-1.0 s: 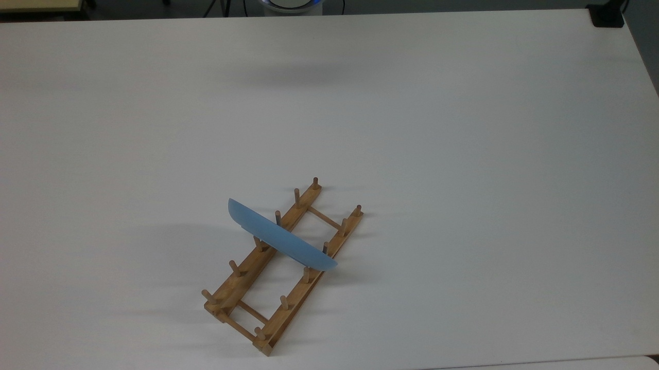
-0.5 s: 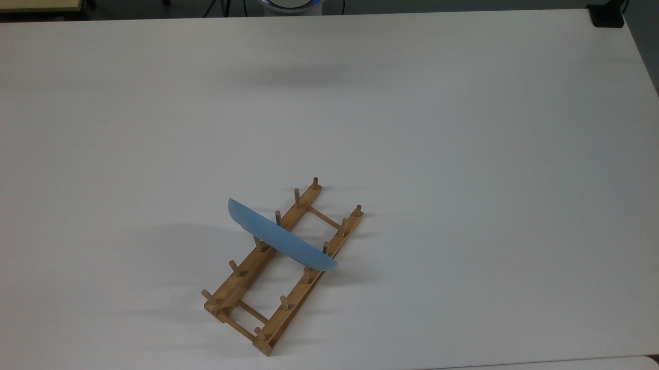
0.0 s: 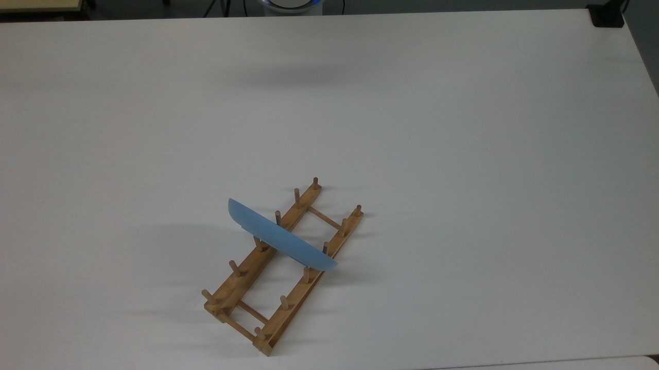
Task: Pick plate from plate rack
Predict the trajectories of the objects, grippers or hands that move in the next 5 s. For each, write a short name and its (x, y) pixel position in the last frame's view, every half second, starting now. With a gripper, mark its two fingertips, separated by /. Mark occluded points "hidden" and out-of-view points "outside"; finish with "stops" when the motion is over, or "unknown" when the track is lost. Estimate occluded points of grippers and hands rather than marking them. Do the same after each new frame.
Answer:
gripper: outside outside/(229, 2) (166, 29)/(228, 32) (174, 76)/(237, 78) (181, 138)/(240, 139) (219, 188)/(257, 187) (231, 202)/(255, 201) (229, 208)/(253, 208) (234, 213)/(244, 213) (236, 213)/(240, 213) (232, 211)/(236, 211)

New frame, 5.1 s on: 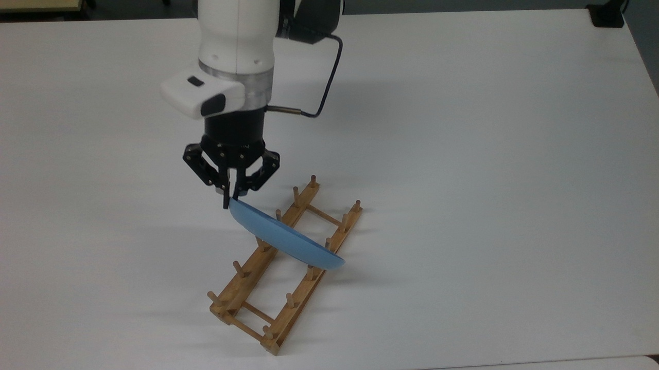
blue plate: (285, 234) (265, 199) (267, 150) (281, 102) (289, 85) (286, 90) (288, 100) stops
gripper: (230, 208)/(234, 208) (204, 164)/(209, 165) (209, 130)/(213, 131) (228, 93)/(231, 92) (239, 95)/(242, 93) (242, 102)/(248, 98) (223, 110)/(250, 95) (222, 99)/(268, 84) (234, 59)/(288, 55) (254, 31)/(311, 35) (253, 26)/(311, 32)

